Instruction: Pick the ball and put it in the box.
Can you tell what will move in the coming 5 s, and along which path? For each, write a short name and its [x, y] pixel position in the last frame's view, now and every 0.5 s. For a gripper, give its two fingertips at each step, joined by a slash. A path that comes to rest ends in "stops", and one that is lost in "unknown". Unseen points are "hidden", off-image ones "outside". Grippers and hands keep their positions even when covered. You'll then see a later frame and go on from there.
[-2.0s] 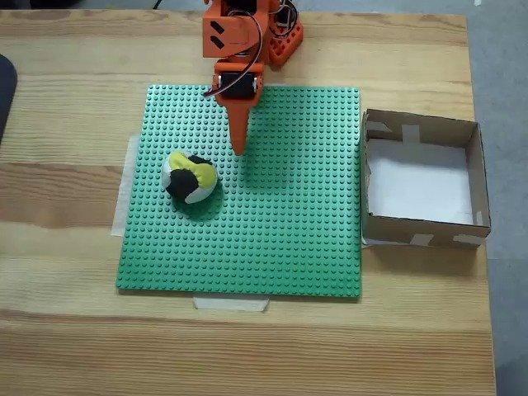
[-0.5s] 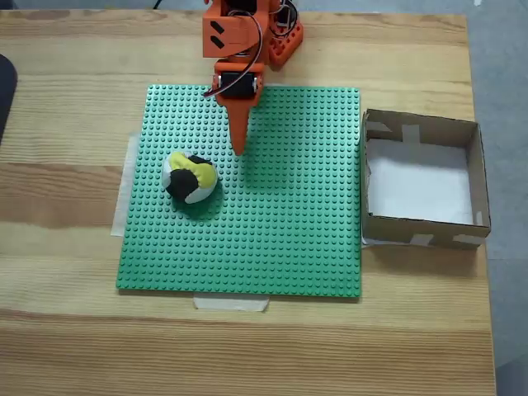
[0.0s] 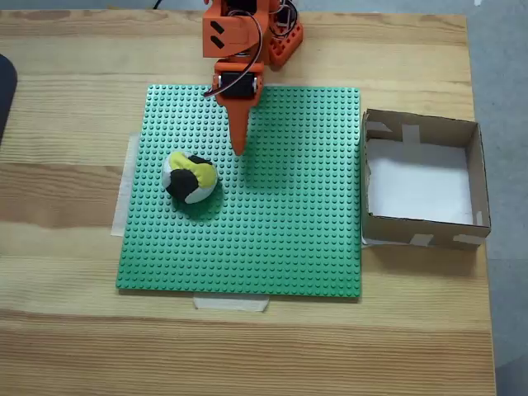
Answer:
orange robot gripper: [238, 154]/[239, 152] [238, 154]/[239, 152] [238, 154]/[239, 152] [236, 152]/[237, 150] [227, 148]/[228, 145] [212, 144]/[214, 141] [197, 140]/[200, 138] [178, 157]/[190, 136] [165, 182]/[185, 140] [162, 194]/[183, 147] [167, 199]/[186, 153]

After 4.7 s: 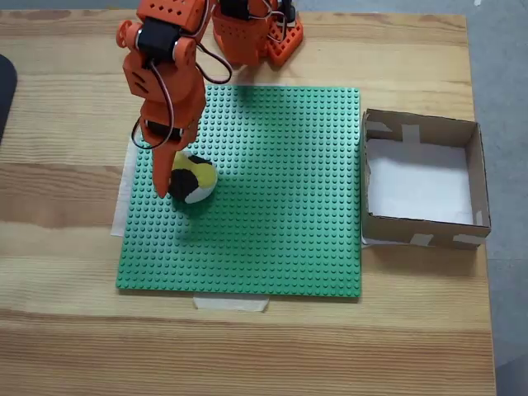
yellow, black and white ball: [190, 177] [190, 179] [190, 180] [190, 180] [190, 180] [190, 181] [190, 180] [190, 177] [189, 174] [191, 171] [215, 169]
orange robot gripper: [162, 196]/[183, 150] [171, 200]/[187, 155] [180, 204]/[191, 160] [182, 203]/[192, 162] [183, 201]/[191, 162] [183, 199]/[191, 163] [184, 195]/[190, 163] [186, 186]/[190, 162] [185, 180]/[189, 161] [188, 177]/[192, 158] [214, 175]/[216, 157]

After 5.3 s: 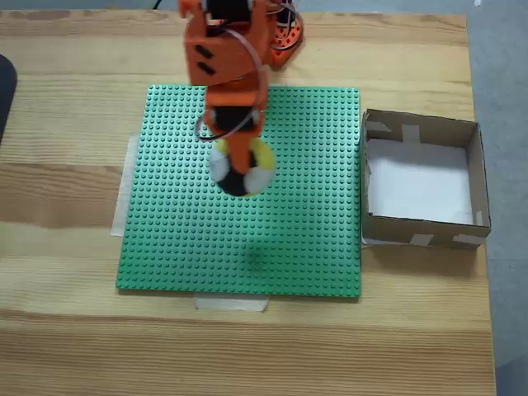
yellow, black and white ball: [243, 166] [319, 149] [384, 124] [404, 127] [421, 143] [427, 152] [427, 155] [425, 161] [422, 168] stops
orange robot gripper: [243, 173]/[243, 155] [322, 156]/[316, 140] [389, 129]/[379, 116] [411, 131]/[399, 119] [427, 148]/[415, 135] [434, 157]/[421, 143] [435, 160]/[421, 145] [436, 159]/[421, 144] [438, 149]/[421, 138] [406, 136]/[399, 132] [349, 127]/[347, 124]

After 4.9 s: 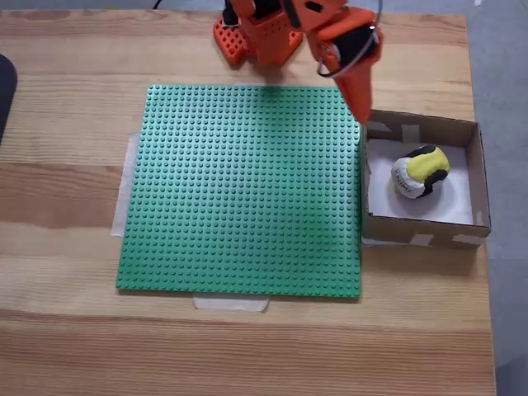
orange robot gripper: [363, 123]/[361, 120] [292, 143]/[291, 140] [275, 142]/[275, 140] [258, 142]/[258, 140] [241, 142]/[242, 139] [242, 142]/[242, 140] [242, 143]/[242, 140] [241, 145]/[241, 143] [240, 148]/[241, 145] stops

